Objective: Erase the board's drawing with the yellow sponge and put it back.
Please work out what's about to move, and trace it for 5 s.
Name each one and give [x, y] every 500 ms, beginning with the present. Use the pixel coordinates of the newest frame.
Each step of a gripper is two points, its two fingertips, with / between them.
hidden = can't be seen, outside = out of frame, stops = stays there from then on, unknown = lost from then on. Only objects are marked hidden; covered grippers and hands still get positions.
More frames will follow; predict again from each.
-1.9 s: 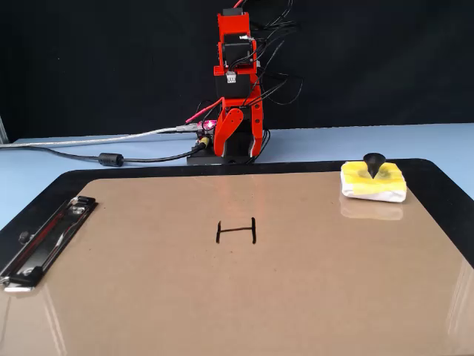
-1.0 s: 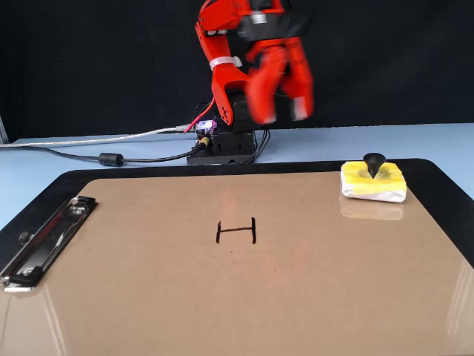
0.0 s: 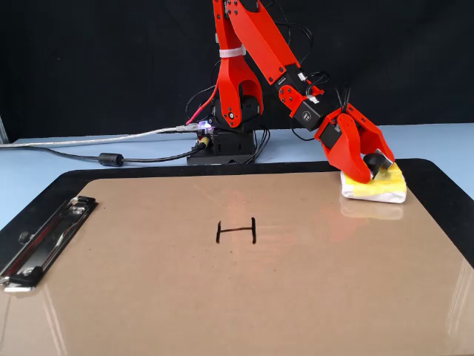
yellow sponge with black knob: [373, 180] [375, 179] [318, 149] [232, 190] [228, 203] [224, 217] [221, 247] [230, 200] [201, 217] [190, 240] [231, 228]
red robot gripper: [368, 180]/[390, 165] [378, 178]/[388, 168] [313, 147]/[335, 139] [216, 185]/[243, 185] [213, 197]/[239, 197] [209, 209]/[236, 210] [203, 238]/[233, 240] [216, 194]/[240, 195] [183, 209]/[209, 211] [170, 231]/[199, 235] [213, 220]/[242, 220]

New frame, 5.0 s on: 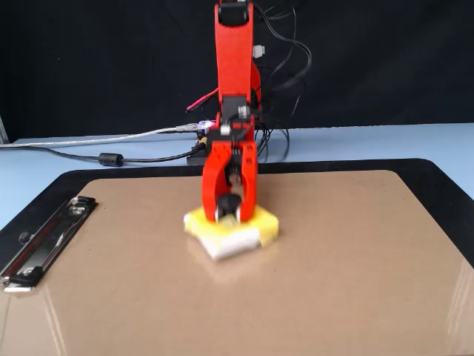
yellow sponge with black knob: [231, 228] [244, 221] [267, 239] [248, 246] [229, 239] [210, 228] [197, 251] [193, 251] [191, 246] [207, 241] [267, 223]
red robot gripper: [213, 220]/[242, 220] [228, 215]/[257, 214] [250, 235]/[281, 230] [228, 240]/[259, 237] [209, 231]/[239, 230] [190, 219]/[218, 221] [177, 240]/[207, 242] [172, 242]/[202, 243] [169, 237]/[198, 238] [186, 233]/[215, 233] [249, 218]/[278, 213]

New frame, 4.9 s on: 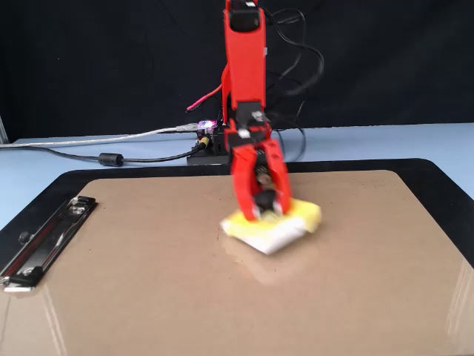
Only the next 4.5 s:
yellow sponge with black knob: [271, 223] [249, 222] [253, 222] [251, 226] [327, 153] [366, 165] [384, 178] [386, 183] stops
red robot gripper: [253, 219]/[282, 213] [233, 216]/[261, 215] [237, 215]/[266, 214] [236, 220]/[265, 219] [319, 156]/[343, 145] [363, 169]/[384, 154] [370, 154]/[396, 135] [277, 138]/[311, 130] [219, 146]/[254, 146] [218, 158]/[251, 159]

